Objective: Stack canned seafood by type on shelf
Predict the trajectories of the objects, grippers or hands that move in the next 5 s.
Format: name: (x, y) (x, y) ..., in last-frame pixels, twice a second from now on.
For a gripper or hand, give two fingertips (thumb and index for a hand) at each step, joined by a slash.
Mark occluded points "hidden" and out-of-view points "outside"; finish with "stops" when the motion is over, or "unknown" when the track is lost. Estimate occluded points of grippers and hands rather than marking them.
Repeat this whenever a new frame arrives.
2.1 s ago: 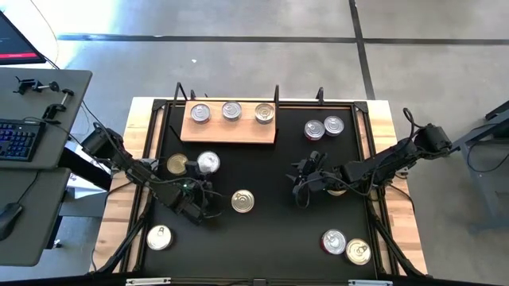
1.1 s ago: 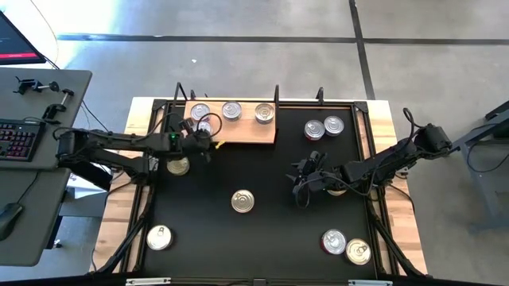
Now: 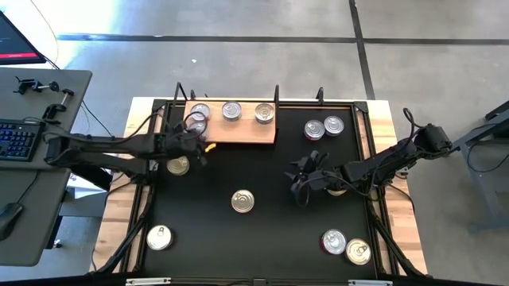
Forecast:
silver can with pale label: (333, 126) (333, 126) (333, 126) (333, 126) (333, 126) hidden hidden hidden hidden (270, 174) (266, 170)
left gripper: (187, 127)/(206, 135) (215, 172)/(215, 180) (222, 187)/(222, 193) (224, 190)/(224, 195) (225, 187)/(225, 191) stops
right gripper: (289, 163)/(284, 173) (285, 168)/(280, 180) (283, 177)/(281, 189) (288, 179)/(287, 192) (300, 170)/(300, 184) (321, 128)/(319, 145) (333, 118)/(329, 135) (330, 124)/(325, 140) (315, 150)/(310, 165) (287, 167)/(281, 180) (269, 165)/(263, 176)

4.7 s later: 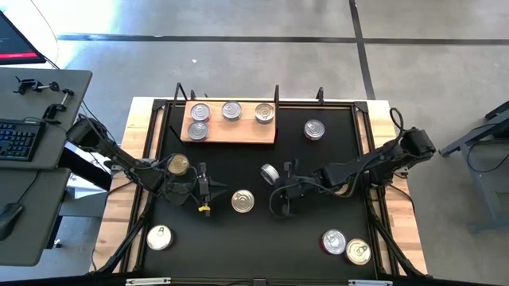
silver can with pale label: (270, 174) (263, 167) (257, 159) (250, 152) (248, 156) (245, 164) (242, 170) (236, 175) (233, 180) stops
left gripper: (228, 185)/(228, 190) (229, 185)/(229, 190) (229, 186)/(229, 190) (229, 186)/(229, 190) (229, 186)/(229, 190) (229, 186)/(229, 190) (229, 186)/(229, 190) (226, 183)/(227, 190) (226, 178)/(227, 189) (229, 172)/(231, 187) (230, 172)/(233, 185)
right gripper: (274, 168)/(267, 180) (266, 162)/(261, 173) (259, 156)/(254, 166) (252, 150)/(248, 158) (251, 153)/(248, 162) (248, 158)/(246, 168) (244, 165)/(244, 175) (239, 170)/(239, 180) (236, 174)/(236, 185) stops

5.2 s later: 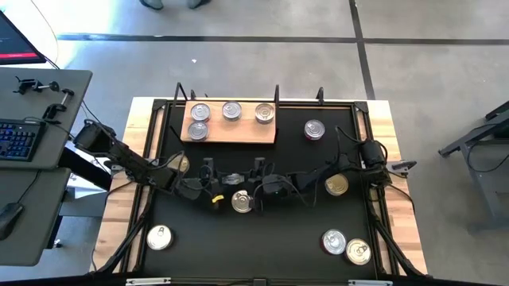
silver can with pale label: (232, 180) (228, 148) (229, 141) (230, 133) (231, 133) (230, 133) (228, 127) stops
left gripper: (231, 174)/(233, 184) (222, 145)/(231, 156) (223, 136)/(232, 148) (224, 127)/(234, 140) (224, 127)/(236, 139) (221, 129)/(238, 139) (219, 123)/(236, 132) (220, 145)/(232, 154) (222, 173)/(226, 182) (225, 195)/(223, 204) (235, 190)/(231, 202)
right gripper: (236, 172)/(236, 187) (262, 161)/(257, 177) (265, 161)/(259, 177) (267, 161)/(261, 177) (268, 161)/(260, 177) (265, 167)/(258, 184) (263, 167)/(256, 185) (263, 172)/(257, 189) (264, 179)/(258, 195) (264, 187)/(259, 201) (260, 199)/(255, 211)

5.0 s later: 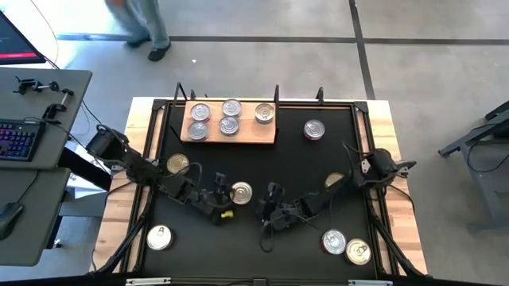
right gripper: (260, 199)/(255, 211) (256, 188)/(250, 204) (251, 189)/(244, 204) (252, 191)/(246, 206) (251, 196)/(246, 206) (252, 196)/(249, 208) (250, 193)/(247, 205) (249, 190)/(246, 203) (250, 197)/(247, 211) (250, 201)/(247, 216) (248, 197)/(245, 210)
human hand: (116, 4)/(122, 6) (90, 26)/(98, 29) outside outside outside outside outside outside outside outside outside

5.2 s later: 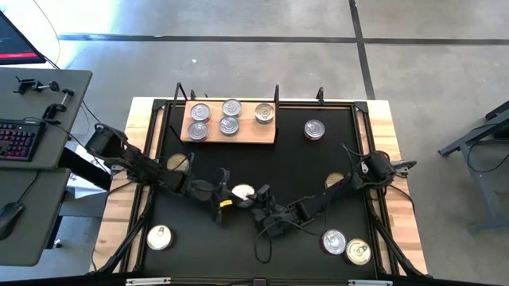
gold can with blue label: (243, 195) (243, 198) (247, 187) (243, 148) (251, 130) (254, 130) (256, 130) hidden hidden (263, 132) (263, 132)
left gripper: (241, 189)/(239, 204) (244, 191)/(242, 203) (239, 187)/(238, 197) (218, 184)/(217, 189) (221, 186)/(220, 190) stops
right gripper: (247, 195)/(244, 207) (246, 192)/(243, 207) (249, 183)/(244, 196) (248, 144)/(239, 157) (257, 126)/(244, 137) (261, 125)/(247, 136) (264, 124)/(249, 135) (266, 122)/(253, 134) (269, 123)/(255, 136) stops

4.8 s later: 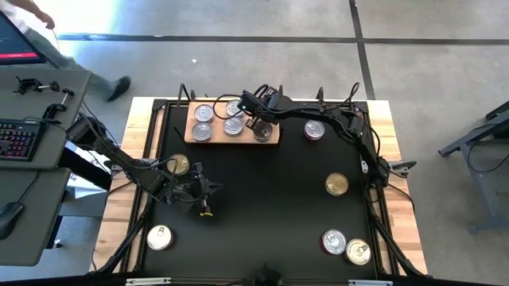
right gripper: (270, 123)/(257, 133) (270, 125)/(258, 135) (269, 122)/(256, 133) (269, 125)/(258, 134) (268, 125)/(258, 133) (268, 124)/(257, 133) (267, 120)/(256, 129) (266, 115)/(255, 124) (264, 112)/(252, 122) (265, 120)/(261, 137) (268, 122)/(265, 139)
human hand: (46, 26)/(52, 29) (111, 25)/(116, 28) (104, 26)/(110, 29) outside outside outside outside outside outside outside outside

